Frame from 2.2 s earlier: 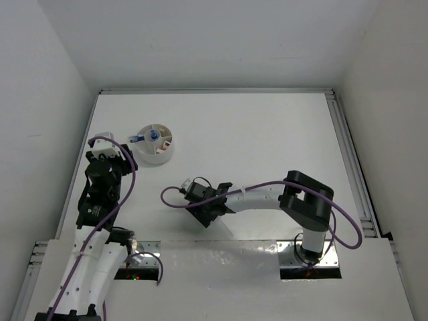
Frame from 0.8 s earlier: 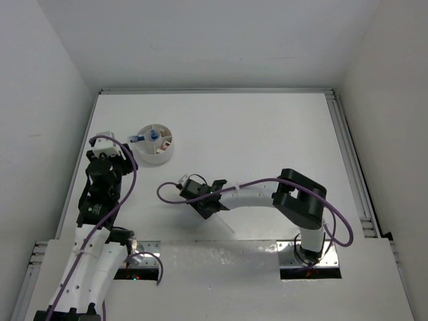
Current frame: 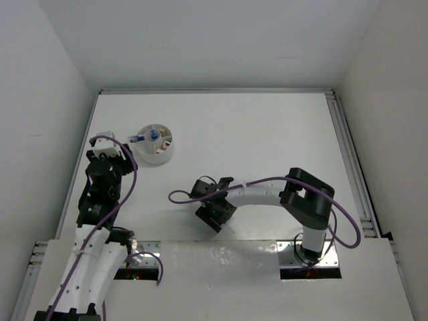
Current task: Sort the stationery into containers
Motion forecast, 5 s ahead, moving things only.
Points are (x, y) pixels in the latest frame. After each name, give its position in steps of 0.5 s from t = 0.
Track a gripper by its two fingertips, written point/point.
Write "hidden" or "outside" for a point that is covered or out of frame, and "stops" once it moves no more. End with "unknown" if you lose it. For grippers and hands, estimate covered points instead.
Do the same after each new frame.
robot's right gripper: (218, 230)/(228, 218) (214, 225)/(222, 215) (212, 221)/(217, 215) (213, 220)/(217, 215) (217, 216)/(220, 213) (215, 214)/(224, 205) (211, 213)/(215, 209) stops

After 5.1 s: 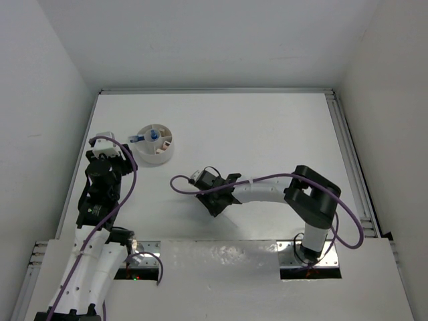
clear plastic ruler: (218, 215) (219, 215) (219, 215) (218, 215) (215, 212) (211, 208) (211, 208) (211, 208) (212, 208) (213, 209) (230, 202)
robot's left gripper: (110, 154)/(130, 151) (110, 154)/(130, 151) (111, 155)/(131, 152) (150, 157)/(166, 164) (181, 176)/(191, 183) (179, 193)/(185, 195) (184, 187)/(191, 189) (190, 189)/(196, 191) (189, 189)/(196, 191) (176, 154)/(187, 156) (157, 152)/(169, 152)
robot's right gripper: (213, 212)/(217, 208) (221, 214)/(226, 209) (216, 217)/(221, 212) (215, 214)/(223, 207) (232, 220)/(246, 217) (236, 226)/(236, 226) (235, 230)/(235, 230) (235, 227)/(236, 227) (229, 217)/(232, 216) (202, 218)/(215, 206) (204, 204)/(208, 200)

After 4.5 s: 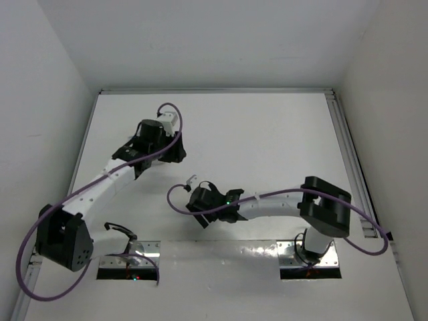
clear plastic ruler: (213, 209) (231, 201) (250, 194) (259, 192) (266, 191) (266, 192) (265, 193) (272, 194) (279, 192) (286, 191) (295, 190)
robot's left gripper: (174, 152)/(185, 154) (157, 152)/(169, 152) (156, 151)/(168, 151) (153, 149)/(166, 150) (150, 145)/(164, 146) (148, 147)/(163, 147) (149, 149)/(164, 148) (150, 149)/(164, 148) (149, 149)/(164, 148) (147, 149)/(162, 148) (143, 145)/(160, 146)
robot's right gripper: (202, 217)/(214, 204) (204, 203)/(208, 200) (237, 187)/(243, 185) (273, 178)/(279, 179) (260, 179)/(279, 183) (248, 197)/(249, 197) (244, 198)/(245, 198) (266, 200)/(266, 200) (286, 196)/(287, 196) (264, 184)/(264, 185) (281, 180)/(281, 181)

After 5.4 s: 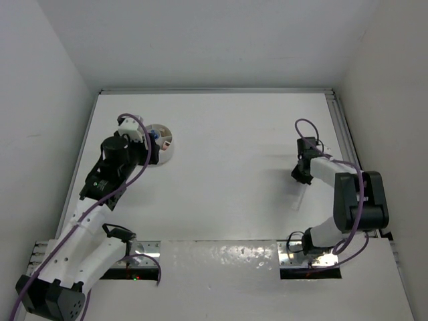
clear plastic ruler: (302, 189) (303, 190) (303, 191) (306, 192) (309, 193) (314, 193) (320, 191) (323, 190) (324, 189) (330, 185) (336, 181)
robot's right gripper: (299, 180)/(300, 180) (307, 184)/(308, 185) (289, 198)/(290, 199) (284, 202)/(285, 202) (296, 199)/(296, 199) (307, 199)/(308, 199) (314, 195)/(314, 196) (318, 194)/(319, 194) (318, 194)/(319, 195) (320, 166)/(335, 178) (344, 167)/(354, 182)

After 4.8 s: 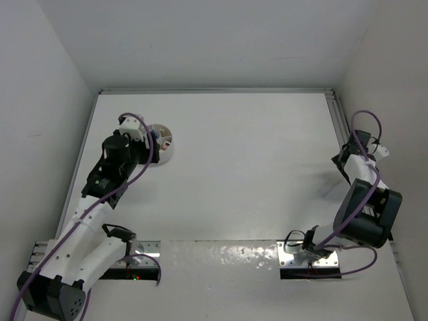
clear plastic ruler: (336, 181) (336, 180) (335, 179) (335, 179) (335, 179) (334, 177) (331, 176) (330, 176) (329, 172) (317, 158) (285, 143)
robot's left gripper: (139, 142)/(158, 144) (139, 131)/(159, 135) (138, 131)/(158, 134) (133, 130)/(154, 133) (131, 128)/(152, 131) (129, 126)/(151, 128) (127, 123)/(149, 125) (127, 123)/(148, 125) (126, 122)/(148, 124) (133, 121)/(154, 126) (156, 128)/(173, 139)
robot's right gripper: (340, 166)/(352, 181) (344, 168)/(352, 183) (346, 158)/(353, 173) (346, 161)/(353, 175) (348, 164)/(355, 177) (347, 165)/(353, 174) (347, 165)/(352, 174) (348, 167)/(351, 173) (347, 162)/(352, 168) (335, 142)/(341, 147) (288, 113)/(296, 115)

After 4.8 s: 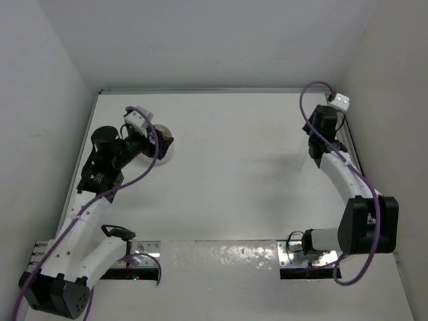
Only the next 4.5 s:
clear plastic ruler: (304, 149) (261, 136) (231, 134) (206, 132) (217, 137) (228, 143) (232, 148) (236, 152) (238, 154) (239, 155)
robot's left gripper: (155, 127)/(172, 137) (168, 134)/(183, 148) (176, 132)/(192, 144) (152, 126)/(174, 140) (150, 127)/(172, 139) (152, 134)/(173, 147) (147, 138)/(170, 152) (145, 139)/(168, 153) stops
robot's right gripper: (313, 121)/(320, 124) (257, 108)/(265, 108) (206, 114)/(214, 111) (199, 109)/(207, 106) (214, 105)/(222, 100) (222, 126)/(229, 119) (223, 132)/(231, 126) (227, 134)/(234, 128) (229, 136)/(237, 130) (228, 138)/(235, 131)

